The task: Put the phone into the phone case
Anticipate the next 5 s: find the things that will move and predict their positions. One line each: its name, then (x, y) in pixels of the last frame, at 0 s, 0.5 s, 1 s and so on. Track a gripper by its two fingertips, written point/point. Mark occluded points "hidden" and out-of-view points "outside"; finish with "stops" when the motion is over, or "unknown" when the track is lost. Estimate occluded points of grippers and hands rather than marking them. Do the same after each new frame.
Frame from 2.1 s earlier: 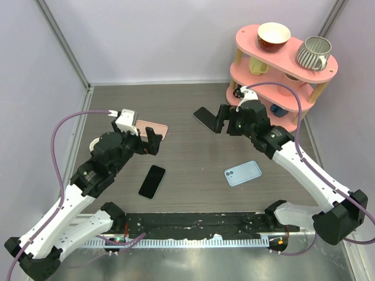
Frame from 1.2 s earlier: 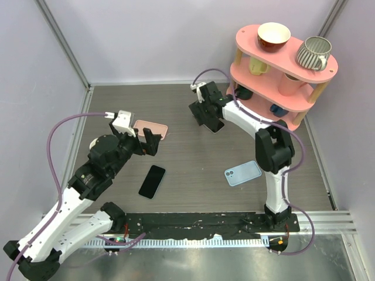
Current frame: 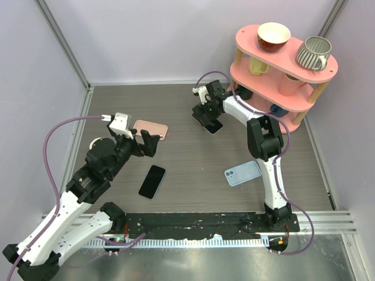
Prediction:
black phone with pale edge: (207, 121) (206, 122) (206, 122) (206, 122) (206, 122) (209, 124) (221, 128) (237, 130) (254, 131) stops
robot's left gripper: (137, 129)/(159, 135) (137, 129)/(159, 135) (138, 130)/(159, 135) (138, 129)/(159, 135) (138, 130)/(160, 135) (148, 132)/(165, 134) (178, 156)/(193, 153) (201, 172)/(215, 167) (215, 174)/(228, 169) (220, 173)/(226, 171) (221, 173)/(229, 172)
robot's right gripper: (202, 125)/(215, 115) (200, 125)/(213, 115) (200, 125)/(213, 115) (198, 126)/(211, 116) (199, 127)/(212, 117) (201, 126)/(214, 119) (215, 135)/(231, 131) (227, 132)/(245, 131) (245, 130)/(264, 130) stops

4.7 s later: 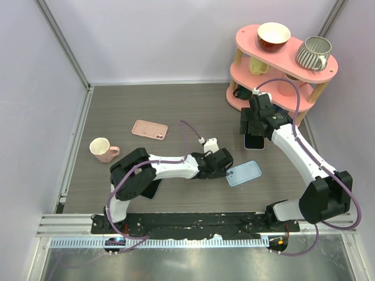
black phone with pale edge: (254, 132) (255, 133) (256, 134) (247, 138) (243, 140) (220, 153) (205, 158) (200, 158) (198, 160) (199, 162) (200, 164)
light blue phone case: (243, 173) (243, 173) (239, 179) (208, 164) (200, 166) stops
robot's left gripper: (217, 173)/(225, 172) (223, 173)/(230, 172) (220, 172)/(220, 172) (194, 151)/(195, 151) (186, 144)/(194, 150) (157, 117)/(178, 121) (133, 118)/(156, 117) (120, 118)/(143, 114) stops
robot's right gripper: (245, 130)/(264, 131) (246, 131)/(265, 131) (246, 131)/(266, 132) (237, 138)/(256, 136) (233, 141)/(251, 138) (213, 157)/(227, 146) (197, 165)/(207, 152) (193, 166)/(203, 152) (193, 167)/(203, 153) (193, 168)/(204, 156) (194, 169)/(206, 157)

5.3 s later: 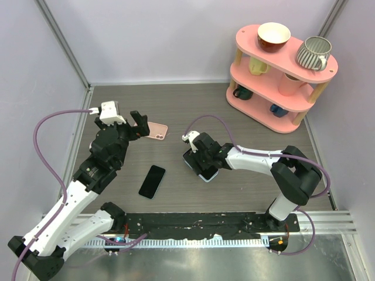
black phone with pale edge: (200, 164) (201, 164) (201, 164) (201, 164) (201, 164) (201, 164) (201, 164) (204, 162) (213, 156) (220, 151) (224, 149)
light blue phone case: (200, 167) (201, 167) (201, 167) (201, 167) (201, 167) (201, 167) (201, 167) (203, 166) (207, 163) stops
robot's left gripper: (122, 118)/(145, 115) (122, 118)/(145, 115) (122, 118)/(145, 115) (122, 118)/(145, 115) (123, 119)/(146, 115) (123, 119)/(146, 115) (126, 120)/(149, 116) (123, 111)/(145, 105) (142, 115)/(159, 120) (158, 130)/(169, 139) (162, 133)/(169, 138)
robot's right gripper: (194, 168)/(206, 157) (194, 168)/(207, 158) (194, 168)/(207, 158) (194, 169)/(207, 157) (195, 168)/(207, 157) (195, 168)/(208, 157) (195, 168)/(208, 157) (196, 166)/(210, 155) (206, 156)/(221, 148) (214, 152)/(229, 146) (218, 148)/(234, 143)

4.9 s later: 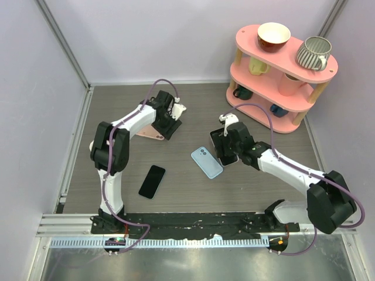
black phone with pale edge: (224, 147) (222, 154) stops
pink phone case: (150, 130) (151, 131) (165, 139) (165, 139) (165, 139) (165, 139) (168, 141) (170, 143) stops
robot's left gripper: (162, 132)/(169, 139) (165, 139)/(166, 140) (181, 136)/(184, 136) (163, 117)/(176, 118) (159, 127)/(169, 132) (158, 133)/(166, 137) (162, 136)/(162, 136) (162, 145)/(167, 145) (161, 129)/(171, 127) (155, 128)/(167, 126) (155, 130)/(166, 128)
robot's right gripper: (217, 148)/(233, 143) (221, 145)/(234, 141) (219, 145)/(234, 141) (220, 146)/(237, 142) (221, 145)/(238, 140) (226, 144)/(243, 139) (224, 145)/(241, 138) (218, 157)/(231, 147) (216, 162)/(228, 151) (216, 162)/(229, 151) (214, 160)/(226, 149)

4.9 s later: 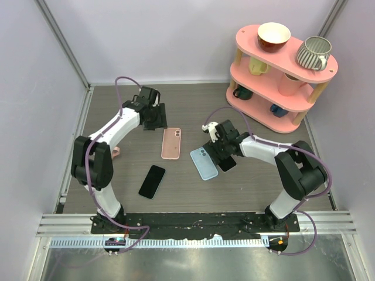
pink phone case: (171, 143) (171, 143) (178, 145) (183, 146) (183, 146) (183, 146) (183, 146) (183, 146) (183, 146) (183, 146) (179, 148)
robot's left gripper: (155, 129)/(166, 127) (159, 136)/(167, 134) (169, 142)/(169, 142) (171, 147)/(179, 143) (156, 128)/(175, 124) (143, 124)/(164, 123) (142, 130)/(162, 128) (159, 137)/(171, 134) (165, 143)/(175, 140) (171, 142)/(174, 142) (169, 143)/(169, 143)
robot's right gripper: (214, 160)/(226, 149) (215, 157)/(228, 148) (214, 156)/(229, 149) (212, 146)/(226, 141) (214, 153)/(230, 145) (213, 156)/(228, 148) (212, 155)/(228, 147) (213, 154)/(227, 146) (213, 152)/(228, 145) (212, 149)/(227, 142) (209, 148)/(224, 141)

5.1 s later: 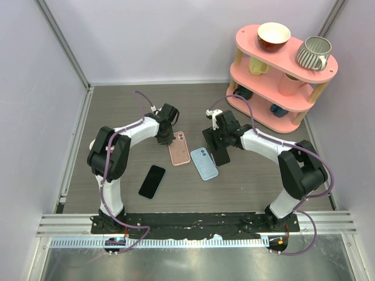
black phone with pale edge: (219, 149) (212, 145) (202, 139) (178, 146) (178, 149) stops
robot's left gripper: (168, 143)/(168, 143) (157, 136)/(175, 130) (133, 116)/(155, 110) (113, 127)/(135, 120) (104, 131)/(126, 123) (117, 130)/(139, 125) (155, 129)/(163, 128) (165, 142)/(165, 142) (165, 140)/(165, 140) (165, 144)/(165, 144) (165, 136)/(165, 136)
robot's right gripper: (209, 148)/(224, 141) (204, 145)/(219, 137) (195, 138)/(210, 130) (171, 145)/(186, 137) (174, 145)/(178, 143) (171, 142)/(181, 137) (184, 130)/(198, 128) (185, 141)/(201, 139) (180, 144)/(192, 142) (177, 145)/(188, 143) (178, 145)/(188, 143)

